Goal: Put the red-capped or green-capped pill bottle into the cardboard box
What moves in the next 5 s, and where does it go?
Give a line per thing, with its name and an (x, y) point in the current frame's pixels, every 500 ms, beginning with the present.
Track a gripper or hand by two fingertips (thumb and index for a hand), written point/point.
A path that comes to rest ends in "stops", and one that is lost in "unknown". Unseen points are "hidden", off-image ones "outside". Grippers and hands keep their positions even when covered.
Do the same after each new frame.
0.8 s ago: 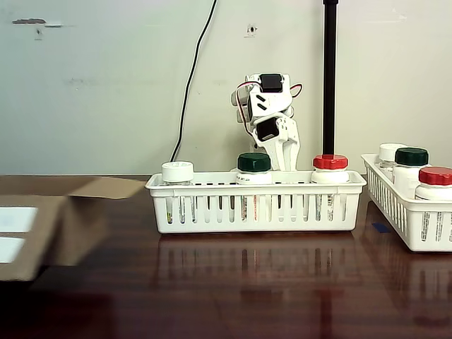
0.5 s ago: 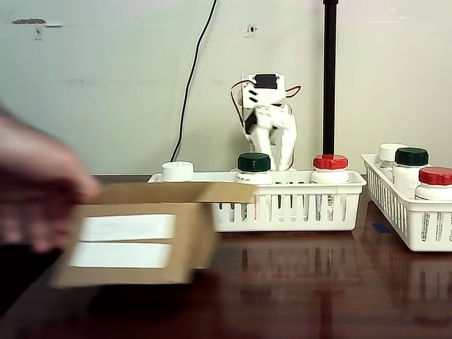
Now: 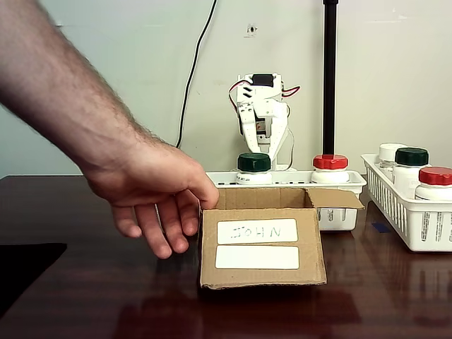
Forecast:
green-capped pill bottle: (254, 189) (254, 189) (254, 189) (254, 189) (254, 189) (258, 189) (265, 169) (272, 143) (274, 133) (279, 153) (287, 178)
red-capped pill bottle: (435, 207) (435, 207) (435, 207) (435, 207) (435, 207) (410, 115) (341, 138) (264, 195) (233, 218) stops
white robot gripper: (260, 162)/(269, 162) (250, 156)/(273, 158) (240, 151)/(277, 153) (228, 153)/(272, 155) (231, 169)/(276, 172) (239, 172)/(278, 173) (247, 151)/(284, 153) (256, 124)/(293, 129) (258, 112)/(297, 118) (265, 131)/(304, 138) (275, 155)/(314, 164)
human hand: (209, 208)/(191, 233) (163, 141)/(162, 155) (117, 74)/(134, 77) (104, 20)/(125, 19) (344, 120)/(366, 110) (392, 87)/(413, 75) (277, 102)/(303, 94) (136, 138)/(169, 135) outside outside outside

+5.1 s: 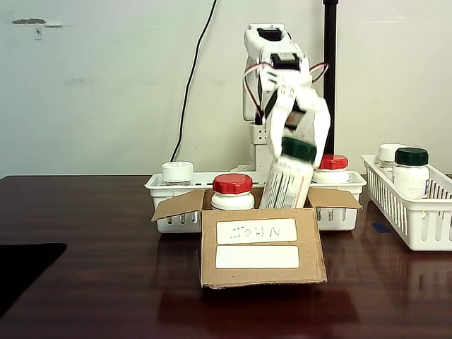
cardboard box labeled JOHN: (259, 236) (259, 236) (259, 236) (259, 236) (259, 236) (259, 236) (259, 236) (234, 234) (108, 227) (25, 222) (14, 222)
green-capped pill bottle: (289, 182) (285, 210) (277, 213) (274, 213) (274, 213) (274, 213) (274, 213) (250, 211) (128, 197) (55, 189) hidden
red-capped pill bottle: (233, 218) (233, 218) (233, 218) (233, 218) (233, 218) (233, 218) (233, 218) (208, 216) (83, 204) (8, 196) hidden
white robot gripper: (277, 158)/(316, 168) (271, 189)/(309, 196) (258, 176)/(308, 186) (252, 117)/(294, 121) (261, 139)/(279, 142) (267, 156)/(276, 157) (271, 169)/(281, 169) (275, 180)/(285, 179) stops

